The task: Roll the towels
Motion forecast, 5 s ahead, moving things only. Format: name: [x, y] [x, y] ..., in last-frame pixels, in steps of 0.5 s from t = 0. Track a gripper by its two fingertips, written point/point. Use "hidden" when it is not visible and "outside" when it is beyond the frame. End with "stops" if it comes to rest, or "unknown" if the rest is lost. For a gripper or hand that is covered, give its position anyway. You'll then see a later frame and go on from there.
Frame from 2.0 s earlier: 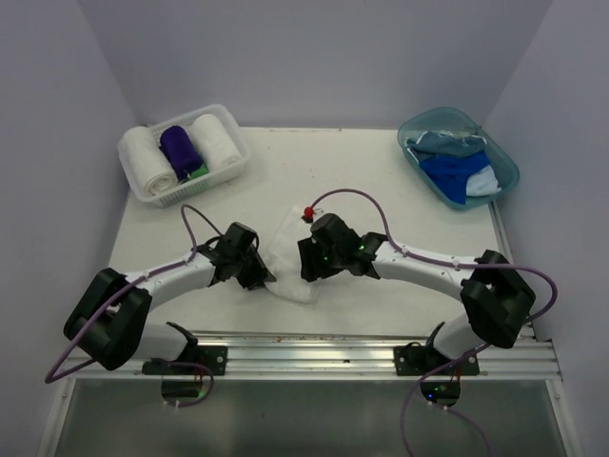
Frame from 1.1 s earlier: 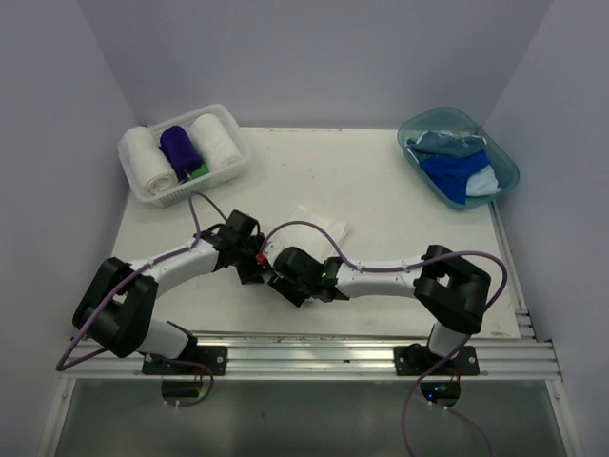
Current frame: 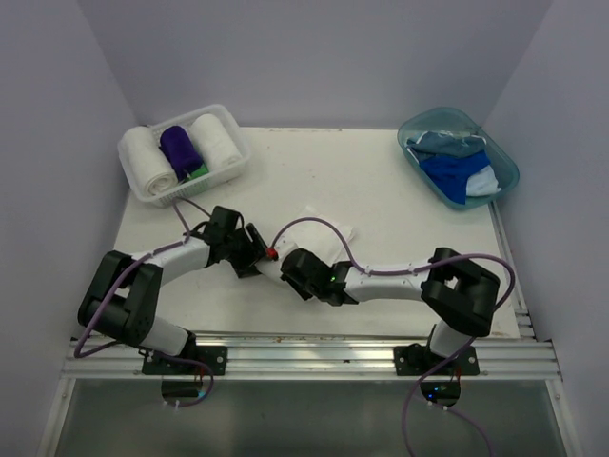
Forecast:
white towel: [308, 251] [312, 254] [315, 259] [310, 266] [313, 265] [318, 262] [318, 263] [320, 261] [325, 256] [331, 252] [327, 246]
robot's left gripper: [261, 270]/[275, 258] [269, 267]/[273, 264] [260, 266]/[277, 251] [255, 264]/[275, 249] [272, 271]/[283, 263] [283, 255]/[287, 253] [291, 247]/[295, 245] [300, 247]/[302, 246] [303, 246]/[305, 244] [303, 246]/[306, 244] [289, 243]/[304, 235]
robot's right gripper: [298, 283]/[299, 282] [302, 285]/[303, 285] [303, 286]/[303, 285] [303, 281]/[304, 281] [305, 283]/[305, 283] [308, 278]/[308, 278] [309, 279]/[309, 279] [315, 272]/[328, 276] [302, 277]/[318, 266] [310, 282]/[324, 269] [319, 270]/[320, 270]

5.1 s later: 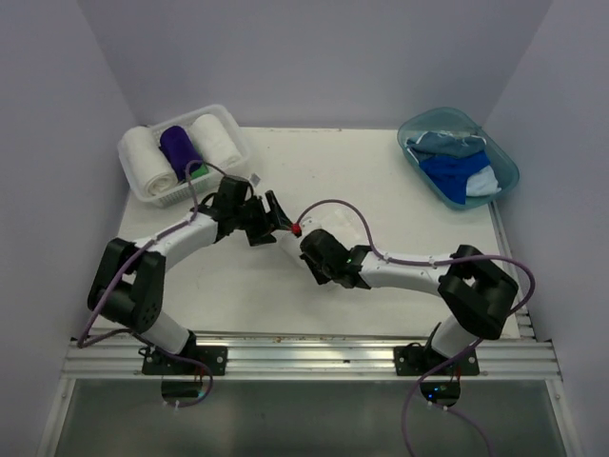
white towel: [324, 245] [311, 265] [316, 268] [317, 270] [319, 273] [315, 269] [309, 266] [300, 267] [298, 269] stops
robot's left gripper: [276, 239]/[295, 228] [260, 269]/[281, 256] [280, 269]/[297, 259] [288, 264]/[300, 256] [288, 267]/[297, 261] [287, 269]/[297, 262] [280, 266]/[290, 257] [253, 266]/[271, 247] [258, 268]/[277, 251] [273, 267]/[285, 257] [274, 268]/[286, 258]
robot's right gripper: [316, 270]/[316, 270] [299, 276]/[300, 276] [302, 281]/[302, 281] [303, 283]/[303, 283] [299, 278]/[319, 268] [289, 290]/[306, 272] [296, 277]/[297, 276] [281, 274]/[282, 273] [289, 276]/[290, 275] [297, 272]/[308, 272] [292, 277]/[308, 262]

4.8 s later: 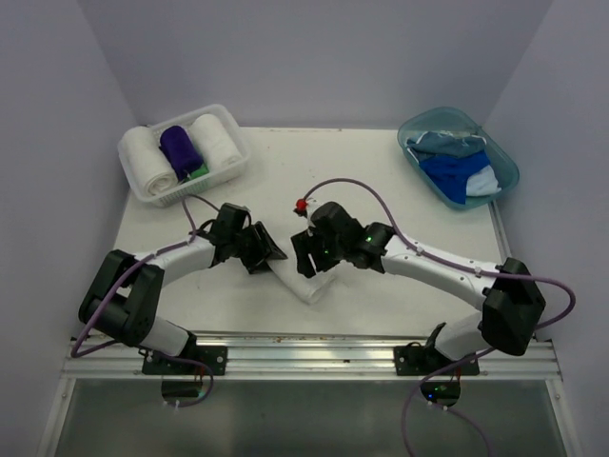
white towel: [302, 273] [300, 272] [299, 267] [295, 262] [287, 270] [284, 275] [280, 273] [275, 268] [250, 181] [217, 138] [203, 139]
robot's left gripper: [274, 267]/[286, 257] [274, 268]/[286, 258] [269, 267]/[286, 254] [269, 266]/[288, 251] [274, 269]/[292, 254] [279, 269]/[294, 256] [279, 267]/[289, 259] [270, 259]/[280, 252] [249, 165]/[259, 160] [215, 132]/[224, 127] [205, 140]/[212, 134]
robot's right gripper: [299, 269]/[317, 259] [292, 293]/[305, 271] [300, 277]/[303, 274] [297, 264]/[300, 263] [288, 271]/[290, 272] [286, 272]/[287, 273] [295, 272]/[311, 271] [323, 262]/[346, 258] [330, 259]/[353, 255] stops

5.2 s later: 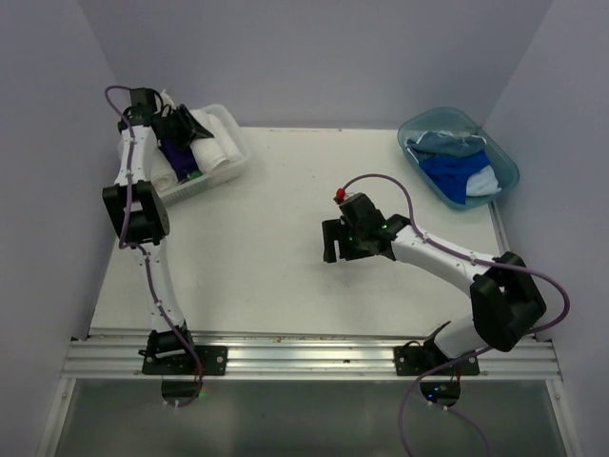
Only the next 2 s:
robot's left gripper: [207, 143]/[213, 136] [200, 143]/[214, 127] [188, 137]/[206, 118] [171, 118]/[193, 99] [203, 164]/[232, 155]
robot's right gripper: [325, 258]/[348, 254] [325, 259]/[348, 255] [325, 259]/[348, 255] [325, 259]/[349, 255] [344, 232]/[377, 229]

